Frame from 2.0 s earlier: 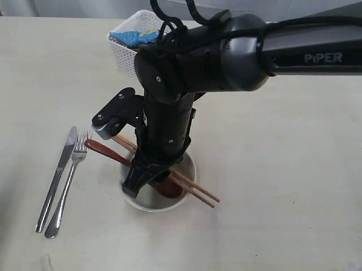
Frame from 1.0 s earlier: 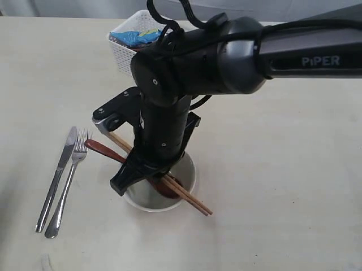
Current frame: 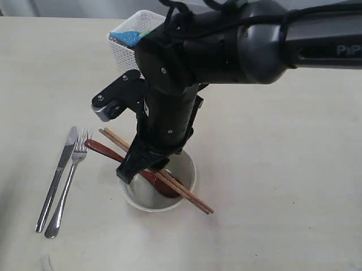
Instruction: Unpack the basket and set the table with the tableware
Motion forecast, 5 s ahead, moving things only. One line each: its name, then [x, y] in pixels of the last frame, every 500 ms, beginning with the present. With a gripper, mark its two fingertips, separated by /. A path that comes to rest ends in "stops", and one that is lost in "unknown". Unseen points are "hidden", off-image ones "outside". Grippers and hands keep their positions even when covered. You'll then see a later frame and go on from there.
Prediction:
stainless steel cup: hidden [183, 62] [183, 62] [183, 62] [182, 62] [181, 60] [179, 42] [176, 12] [126, 39] [122, 83] [119, 92]
blue bag of chips: [147, 40] [147, 40] [147, 40] [147, 40] [144, 38] [143, 37] [139, 32] [148, 37] stops
white plastic basket: [162, 54] [162, 54] [162, 54] [162, 54] [162, 53] [161, 52] [157, 47] stops
brown wooden plate: hidden hidden [149, 54] [149, 54] [149, 53] [148, 52] [143, 47] [146, 48] stops
robot's right gripper: [125, 237]/[142, 209] [112, 113]/[137, 93] [146, 73]/[168, 66] [149, 92]/[167, 85] [154, 99]/[164, 95] [158, 96]/[160, 95] [153, 72]/[156, 71] [153, 38]/[156, 36] [89, 98]/[91, 96] [95, 127]/[97, 126] [87, 135]/[91, 133]

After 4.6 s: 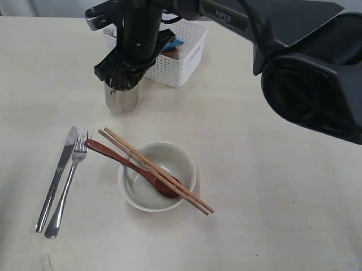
stainless steel cup: [121, 91] [118, 92] [115, 92] stops
blue bag of chips: [149, 38] [149, 38] [149, 38] [149, 38] [148, 38] [147, 39] [143, 32] hidden [299, 88] [286, 98] [283, 100]
robot's right gripper: [93, 130]/[96, 128] [83, 137]/[93, 130] [77, 78]/[105, 63] [98, 82]/[127, 75] [98, 88]/[125, 83] [112, 85]/[112, 85] [125, 66]/[125, 66] [204, 43]/[204, 43] [289, 111]/[301, 109] [220, 52]/[246, 53] [147, 70]/[171, 74]

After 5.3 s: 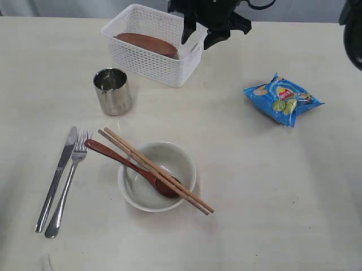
white plastic basket: [155, 46] [154, 52] [200, 48] [245, 35] [236, 39] [227, 59] [226, 64] [226, 64] [222, 65] [209, 65] [194, 68]
brown wooden plate: [146, 48] [143, 57] [187, 54] [234, 40] [225, 45] [214, 65] [213, 69] [212, 69] [206, 69] [193, 69] [184, 76]
robot's right gripper: [147, 81]/[170, 84] [159, 83]/[162, 83] [209, 69]/[210, 69] [252, 19]/[254, 18] [228, 33]/[229, 32] [232, 66]/[236, 64] [177, 50]/[197, 51] [196, 97]/[215, 96] [194, 110]/[212, 109] [182, 103]/[198, 108] [186, 102]/[186, 102]

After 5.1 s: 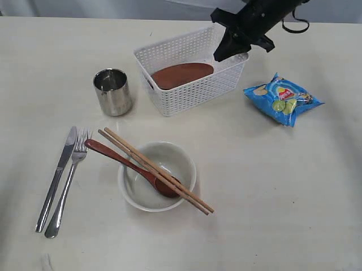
white plastic basket: [191, 69] [193, 69] [193, 69] [193, 69] [193, 70] [192, 70] [189, 70] [186, 68] [186, 67] stops
brown wooden plate: [182, 78] [185, 77] [185, 77] [185, 77] [185, 77] [184, 77] [188, 66] [201, 35] [223, 21] [250, 17] [247, 76]
robot's right gripper: [186, 97]/[186, 97] [187, 80]/[206, 78] [164, 85]/[184, 81] [174, 96]/[193, 91] [167, 89]/[186, 85] [173, 106]/[192, 102] [168, 110]/[174, 109] [184, 68]/[188, 66] [194, 4]/[198, 3] [234, 1]/outside [248, 105]/[252, 104]

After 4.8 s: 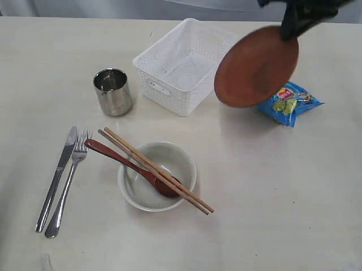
white plastic basket: [186, 67] [183, 64] [179, 60] [173, 53] [169, 49] [169, 49] [166, 46] [161, 36] stops
brown wooden plate: [256, 67] [233, 90] [214, 102] [203, 97] [196, 99] stops
robot's right gripper: [255, 66]/[260, 65] [222, 126]/[226, 126] [216, 122]/[220, 122] [200, 112]/[204, 112] [183, 106]/[204, 104] [159, 89]/[160, 89] [137, 111]/[137, 111] [129, 92]/[129, 92] [235, 105]/[262, 101] [232, 122]/[262, 118] [243, 131]/[272, 124]

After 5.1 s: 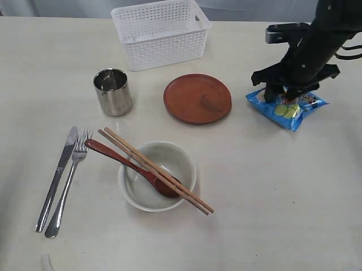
blue bag of chips: [287, 105] [284, 105] [284, 105] [287, 103] [287, 99] [245, 91] [202, 85] [202, 89] [202, 94] stops
robot's right gripper: [244, 131]/[266, 125] [249, 130]/[249, 130] [222, 130]/[246, 112] [226, 149]/[236, 120] [234, 129]/[234, 128] [208, 88]/[208, 88] [145, 119]/[145, 118] [170, 91]/[171, 90] [234, 26]/[234, 26] outside outside

